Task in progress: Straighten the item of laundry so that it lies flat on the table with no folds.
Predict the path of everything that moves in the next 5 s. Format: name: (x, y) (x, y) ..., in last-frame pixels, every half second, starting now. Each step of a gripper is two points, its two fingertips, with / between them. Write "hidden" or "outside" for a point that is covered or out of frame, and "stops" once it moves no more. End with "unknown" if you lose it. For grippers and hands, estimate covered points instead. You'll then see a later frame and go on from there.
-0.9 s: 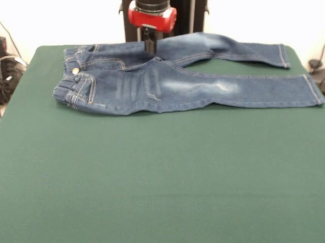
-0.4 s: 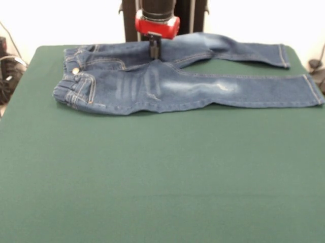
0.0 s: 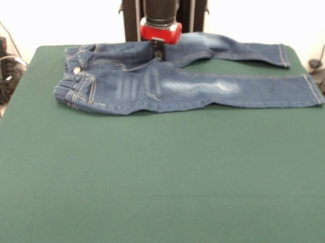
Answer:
robot gripper: (156, 61)/(161, 62) (155, 60)/(160, 61) (153, 60)/(158, 60) (148, 59)/(152, 59) (141, 59)/(145, 59) (130, 56)/(135, 57) (130, 57)/(136, 57) (140, 57)/(145, 57) (144, 56)/(149, 56) (140, 52)/(145, 53) (138, 51)/(143, 51)

